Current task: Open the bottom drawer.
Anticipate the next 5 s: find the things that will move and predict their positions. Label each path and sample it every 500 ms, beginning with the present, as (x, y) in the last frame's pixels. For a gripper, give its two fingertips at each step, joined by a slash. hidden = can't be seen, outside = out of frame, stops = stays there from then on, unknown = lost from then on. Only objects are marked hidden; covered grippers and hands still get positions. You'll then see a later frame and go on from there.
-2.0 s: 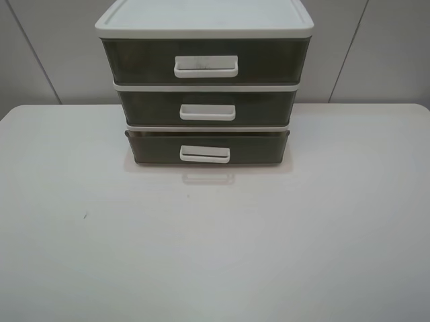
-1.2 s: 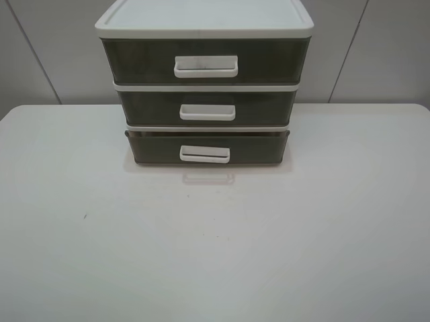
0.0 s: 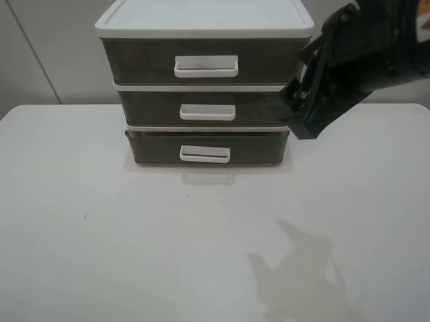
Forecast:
black robot gripper: (262, 107)/(301, 56) (228, 187)/(248, 135) (219, 187)/(228, 143) (211, 184)/(218, 146) (210, 181)/(217, 145) (210, 181)/(216, 145) (205, 184)/(210, 149) (205, 184)/(205, 150) (208, 182)/(208, 149) (211, 175)/(211, 149) (212, 162)/(212, 155)

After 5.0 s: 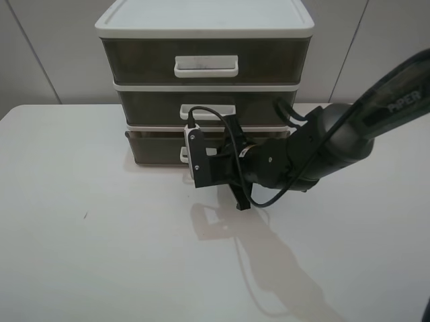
translucent brown drawer with white handle: (207, 144) (207, 146) (206, 154) (204, 158) (204, 160) (202, 163) (200, 167) stops
black robot gripper: (212, 162)/(212, 155) (212, 164)/(212, 157) (209, 178)/(209, 170) (205, 188)/(205, 180) (201, 191)/(202, 183) (198, 195)/(200, 187) (191, 205)/(194, 191) (181, 219)/(187, 190) (176, 223)/(183, 172) (170, 207)/(186, 143) (186, 180)/(212, 124)

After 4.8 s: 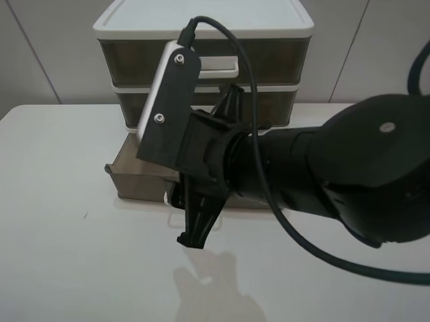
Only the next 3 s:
black robot gripper: (170, 195)/(196, 125) (210, 159)/(237, 123) (281, 138)/(309, 117) outside outside outside outside

